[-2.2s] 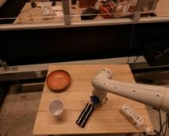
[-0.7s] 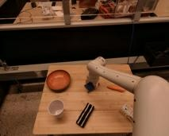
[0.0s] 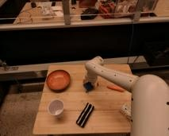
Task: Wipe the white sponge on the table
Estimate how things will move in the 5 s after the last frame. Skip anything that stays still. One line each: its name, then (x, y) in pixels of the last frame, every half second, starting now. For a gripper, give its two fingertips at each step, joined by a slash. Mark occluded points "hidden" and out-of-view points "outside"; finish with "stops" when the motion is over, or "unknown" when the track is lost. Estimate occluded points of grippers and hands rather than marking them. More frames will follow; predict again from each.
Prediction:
white sponge with dark blue pad: (89, 86) (84, 88) (81, 91) (84, 93) (89, 95) (93, 97) (94, 96) (90, 92) (86, 87) (86, 88) (87, 92)
robot's right gripper: (93, 88)/(83, 84) (88, 89)/(79, 86) (86, 91)/(77, 89) (89, 96)/(80, 92) (93, 97)/(84, 93) (100, 99)/(90, 94) (102, 98)/(93, 93) (100, 90)/(91, 86) (92, 86)/(84, 84) (84, 88)/(76, 86) (88, 93)/(79, 91)

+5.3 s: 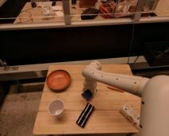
white sponge with dark blue pad: (88, 95) (94, 96) (97, 93) (94, 88) (86, 86) (81, 89) (83, 95) (92, 96) (92, 92) (91, 89) (90, 86)
robot's right gripper: (92, 96)/(84, 93) (99, 98)/(91, 94) (102, 94)/(93, 90) (97, 89)/(90, 85) (89, 87)/(81, 85) (85, 90)/(76, 88) (87, 96)/(79, 94) (97, 98)/(88, 94) (101, 97)/(93, 93) (100, 90)/(93, 86) (93, 86)/(85, 84)

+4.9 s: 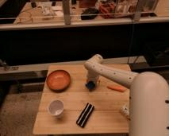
white sponge with dark blue pad: (91, 85) (84, 86) (82, 88) (82, 94) (89, 97) (94, 97) (95, 92) (92, 88) (89, 88) stops
robot's right gripper: (95, 86)/(87, 84) (88, 87)/(80, 85) (86, 88)/(78, 86) (85, 95)/(77, 94) (94, 98)/(85, 95) (99, 98)/(91, 94) (99, 92)/(91, 88) (95, 88)/(87, 86) (92, 88)/(84, 86) stops

